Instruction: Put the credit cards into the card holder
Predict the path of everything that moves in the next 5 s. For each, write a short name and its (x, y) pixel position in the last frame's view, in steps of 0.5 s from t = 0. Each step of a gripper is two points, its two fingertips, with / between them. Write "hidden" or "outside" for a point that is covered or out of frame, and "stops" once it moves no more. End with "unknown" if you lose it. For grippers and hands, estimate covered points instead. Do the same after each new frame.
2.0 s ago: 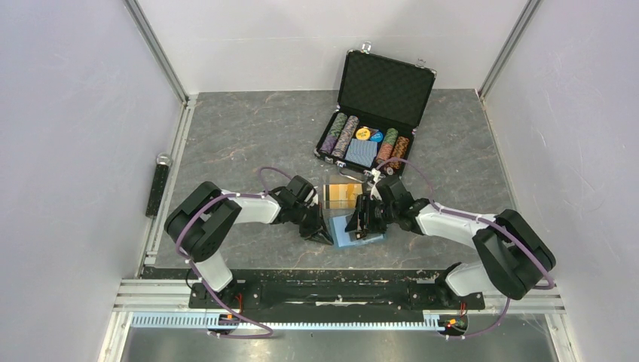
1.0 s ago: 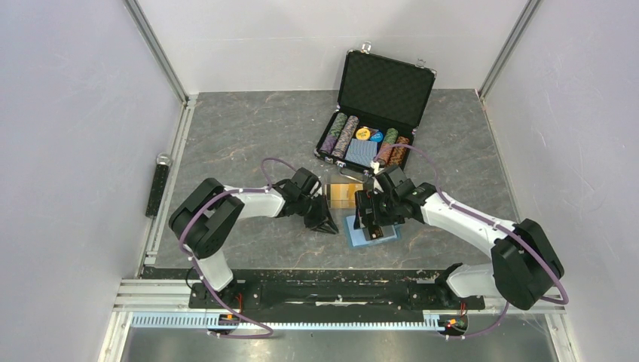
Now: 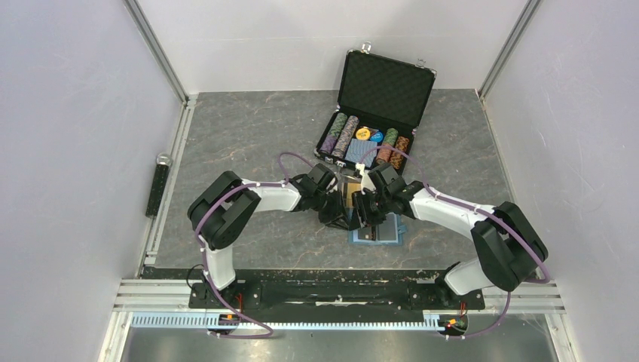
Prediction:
blue card holder: (375, 228) (376, 229) (367, 234) (353, 239) (353, 241) (357, 240) (360, 240) (351, 241) (342, 239) (337, 235) (332, 232)
black credit card: (367, 229) (368, 229) (357, 234) (341, 239) (342, 238) (349, 237) (351, 237) (340, 238) (331, 236) (325, 232) (319, 229)
robot's left gripper: (349, 228)/(351, 227) (344, 229)/(349, 227) (338, 227)/(343, 225) (319, 227)/(326, 222) (320, 231)/(328, 225) (331, 228)/(338, 223) (346, 229)/(350, 228) (333, 232)/(333, 232) (325, 229)/(325, 229) (320, 226)/(320, 226) (311, 222)/(312, 222)
robot's right gripper: (350, 228)/(356, 227) (361, 225)/(373, 223) (355, 235)/(366, 233) (333, 238)/(344, 237) (355, 230)/(357, 229) (364, 239)/(364, 239) (363, 238)/(363, 238) (358, 232)/(364, 229) (353, 240)/(359, 237) (351, 245)/(356, 243) (355, 249)/(359, 246)

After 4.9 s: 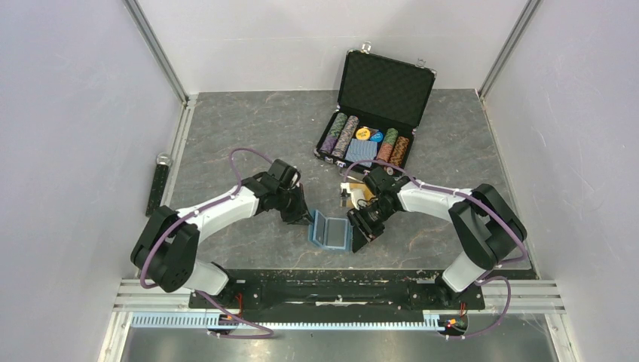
robot's left gripper: (313, 222)/(313, 222) (322, 221)/(328, 219) (335, 227)/(341, 225) (338, 230)/(338, 230) (338, 230)/(342, 227) (346, 232)/(348, 231) (346, 231)/(346, 231) (336, 227)/(336, 227) (330, 227)/(330, 227) (327, 229)/(327, 229) (325, 230)/(325, 230)
robot's right gripper: (353, 250)/(357, 247) (354, 244)/(359, 241) (350, 233)/(356, 230) (343, 224)/(345, 223) (345, 225)/(345, 225) (344, 225)/(344, 225) (344, 225)/(344, 225) (344, 224)/(344, 224) (344, 224)/(344, 224) (341, 220)/(341, 220) (331, 221)/(331, 221)

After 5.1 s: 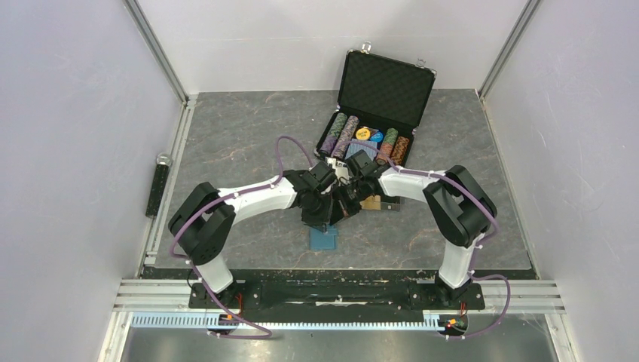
blue card holder: (323, 235) (321, 235) (318, 233) (317, 234) (316, 234) (315, 233) (312, 232) (312, 233) (311, 233) (311, 232) (305, 232)
robot's left gripper: (325, 230)/(325, 230) (323, 229)/(323, 229) (325, 220)/(325, 220) (325, 226)/(325, 226) (326, 229)/(326, 229) (321, 222)/(321, 222) (317, 226)/(317, 226) (316, 230)/(316, 230) (317, 230)/(317, 230) (316, 224)/(316, 224) (311, 226)/(311, 226)
robot's right gripper: (331, 223)/(331, 223) (330, 223)/(330, 223) (331, 224)/(331, 224) (329, 219)/(329, 219) (327, 220)/(327, 220) (326, 220)/(326, 220) (327, 219)/(327, 219) (319, 211)/(319, 211) (318, 214)/(318, 214) (319, 216)/(319, 216) (311, 208)/(311, 208)

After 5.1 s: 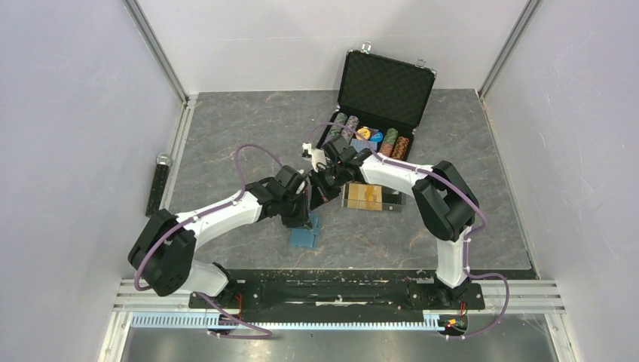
robot's right gripper: (311, 208)/(311, 208) (307, 221)/(307, 221) (309, 223)/(309, 223) (310, 223)/(310, 223) (311, 223)/(311, 223) (315, 223)/(315, 223) (315, 231)/(315, 231) stops

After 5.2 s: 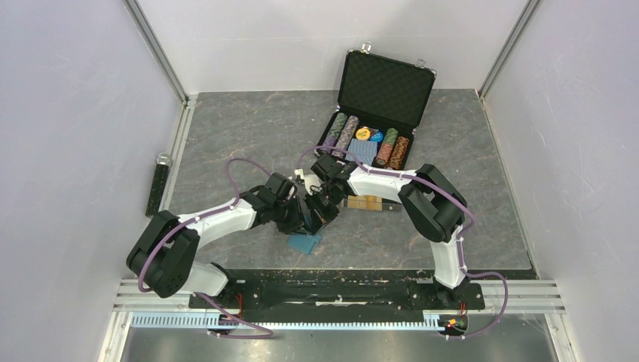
robot's right gripper: (313, 233)/(313, 233) (314, 234)/(314, 234) (310, 232)/(310, 232) (309, 232)/(309, 232) (308, 233)/(308, 233) (307, 233)/(307, 233) (307, 234)/(307, 234) (309, 235)/(309, 235) (309, 243)/(309, 243) (308, 249)/(308, 249) (308, 249)/(308, 249)

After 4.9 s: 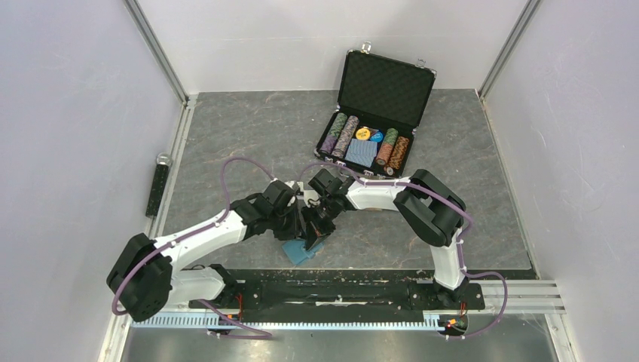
blue card holder: (302, 247) (303, 247) (304, 247) (304, 247) (305, 247) (305, 247) (305, 246) (308, 235) stops
robot's left gripper: (305, 237)/(305, 237) (299, 236)/(299, 236) (303, 245)/(303, 245) (303, 248)/(303, 248) (303, 249)/(303, 249) (303, 249)/(303, 249) (304, 247)/(304, 246) (299, 217)/(305, 212) (304, 210)/(318, 198) (289, 183)/(296, 168) (245, 159)/(257, 142)
robot's right gripper: (308, 249)/(308, 249) (308, 249)/(308, 249) (308, 249)/(308, 249) (308, 249)/(308, 249) (308, 249)/(308, 249) (310, 249)/(310, 249) (310, 246)/(310, 246) (314, 216)/(317, 215) (319, 200)/(332, 198) (340, 177)/(359, 176) (409, 159)/(431, 166)

